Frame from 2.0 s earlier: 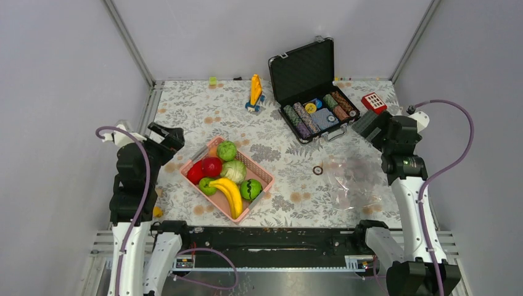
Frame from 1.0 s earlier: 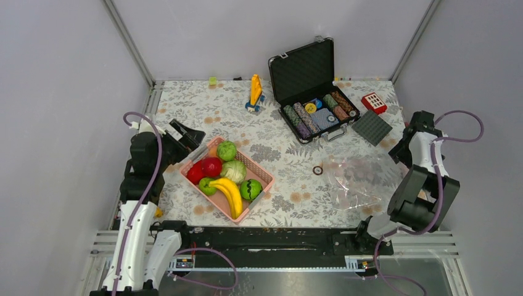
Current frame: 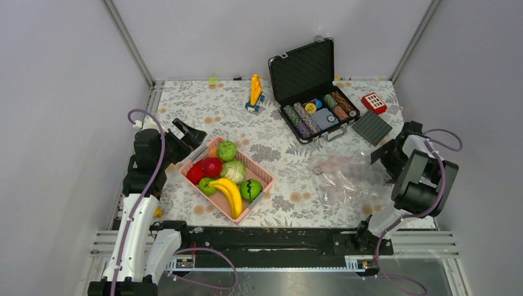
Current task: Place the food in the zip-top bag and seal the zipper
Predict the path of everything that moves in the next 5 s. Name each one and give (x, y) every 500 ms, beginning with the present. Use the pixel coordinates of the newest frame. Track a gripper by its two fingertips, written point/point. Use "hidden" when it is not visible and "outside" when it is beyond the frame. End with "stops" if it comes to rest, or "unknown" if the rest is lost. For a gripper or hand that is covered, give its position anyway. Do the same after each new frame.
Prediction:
clear zip-top bag: (351, 177) (339, 175) (335, 175) (331, 173) (329, 173) (329, 173) (326, 176) (323, 179) (318, 180) (318, 180) (316, 173)
robot's left gripper: (189, 145)/(205, 132) (188, 145)/(204, 132) (188, 146)/(204, 132) (187, 149)/(203, 135) (184, 150)/(200, 136) (182, 152)/(198, 137) (199, 151)/(217, 140) (217, 150)/(237, 142) (221, 150)/(241, 144) (247, 151)/(267, 151) (287, 173)/(306, 179)
robot's right gripper: (372, 164)/(387, 182) (347, 158)/(365, 171) (347, 156)/(363, 169) (338, 151)/(356, 162) (340, 147)/(354, 156) (350, 153)/(350, 153) (342, 148)/(342, 148) (328, 163)/(350, 170) (327, 175)/(327, 175) (324, 160)/(345, 167) (343, 176)/(358, 194)

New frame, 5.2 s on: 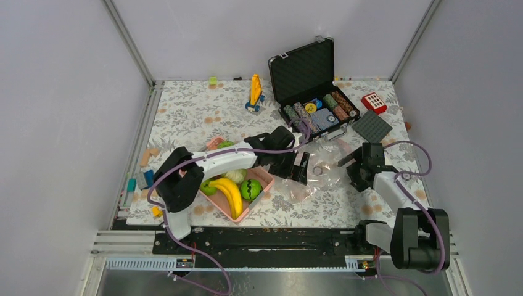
robot's left gripper: (288, 178)/(307, 183) (290, 182)/(308, 187) (282, 151)/(298, 161) (258, 140)/(275, 152) (280, 156)/(293, 166) (286, 160)/(299, 169) (285, 159)/(300, 167) (283, 157)/(297, 165) (282, 158)/(296, 165) (284, 159)/(296, 163) (295, 163)/(295, 163)
robot's right gripper: (339, 166)/(351, 183) (341, 166)/(341, 166) (330, 142)/(331, 142) (312, 143)/(313, 140) (305, 158)/(305, 154) (304, 152)/(304, 147) (304, 153)/(304, 148) (304, 153)/(304, 148) (303, 153)/(303, 149) (304, 154)/(304, 149) (301, 161)/(301, 137)

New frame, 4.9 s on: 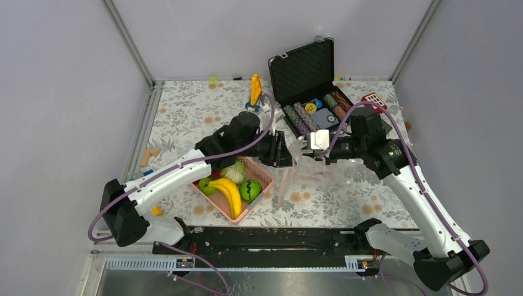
clear zip-top bag: (315, 168) (298, 151) (271, 133) (263, 136) (267, 135) (273, 124) (289, 122) (311, 138) (320, 145) (313, 146) (312, 146)
robot's left gripper: (292, 162)/(296, 163) (285, 154)/(285, 154) (254, 120)/(254, 120) (267, 128)/(267, 128) (269, 127)/(269, 127) (267, 128)/(267, 128) (264, 131)/(264, 131) (291, 147)/(312, 152) (267, 153)/(289, 158) (221, 153)/(244, 147) (216, 148)/(239, 142)
robot's right gripper: (302, 155)/(302, 149) (302, 133)/(321, 114) (288, 132)/(308, 122) (270, 137)/(290, 128) (273, 131)/(293, 127) (284, 125)/(292, 124) (315, 124)/(315, 124) (333, 150)/(333, 150) (332, 151)/(332, 151) (325, 152)/(325, 152) (321, 152)/(321, 152)

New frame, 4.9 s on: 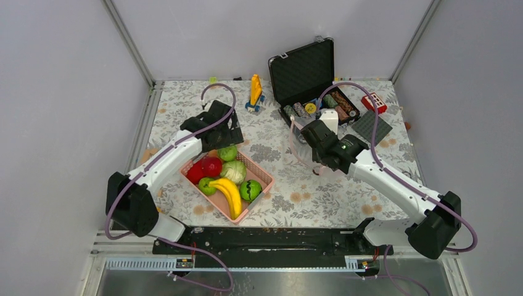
bumpy light green round fruit: (227, 151) (228, 152) (249, 149) (274, 145) (286, 145) (285, 148) (286, 151) (295, 153) (310, 161) (324, 166) (336, 169)
robot's left gripper: (216, 147)/(239, 140) (221, 152)/(236, 148) (221, 143)/(237, 139) (269, 133)/(282, 135) (282, 139)/(296, 141) (277, 140)/(298, 143) (271, 134)/(294, 136) (260, 136)/(283, 136) (275, 141)/(275, 141) (281, 128)/(281, 128) (285, 130)/(295, 131)
robot's right gripper: (322, 152)/(322, 152) (321, 153)/(321, 153) (320, 154)/(320, 154) (310, 158)/(310, 158) (301, 157)/(301, 157) (296, 154)/(296, 154) (298, 158)/(298, 158) (297, 158)/(297, 158) (297, 152)/(307, 154) (322, 131)/(336, 130) (341, 135)/(341, 135)

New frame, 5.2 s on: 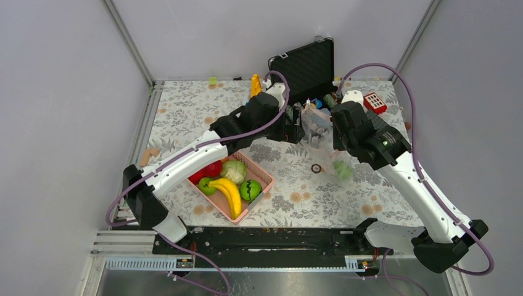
clear zip-top bag: (326, 144) (322, 145) (319, 146) (319, 146) (318, 146) (316, 147) (315, 148) (315, 150) stops
red apple: (212, 166) (212, 166) (212, 166) (212, 167) (217, 153) (260, 130) (295, 131) (322, 161) (326, 161) stops
robot's left gripper: (282, 129)/(305, 133) (218, 146)/(241, 141) (197, 163)/(219, 152) (205, 167)/(218, 161) (202, 156)/(216, 149) (263, 118)/(276, 117) (291, 124)/(304, 125) (291, 124)/(311, 127) (271, 126)/(293, 128) (228, 156)/(251, 152) (243, 179)/(265, 180)
robot's right gripper: (340, 137)/(340, 137) (331, 141)/(331, 141) (326, 142)/(326, 142) (326, 142)/(326, 142) (325, 143)/(325, 143) (321, 144)/(321, 144) (319, 145)/(319, 145) stops

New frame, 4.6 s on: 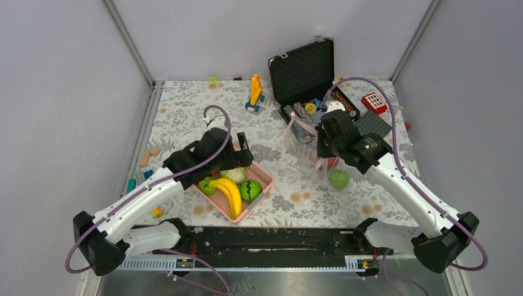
small striped watermelon: (251, 190) (251, 190) (250, 191) (249, 190) (249, 186) (248, 181) (250, 171) (265, 146) (290, 129) (299, 136) (311, 151)
robot's left gripper: (229, 160)/(252, 157) (245, 182)/(267, 183) (240, 185)/(261, 186) (240, 187)/(260, 188) (244, 186)/(259, 187) (242, 182)/(258, 183) (240, 164)/(256, 165) (247, 141)/(263, 142) (281, 123)/(296, 126) (291, 132)/(305, 135) (292, 133)/(311, 138)

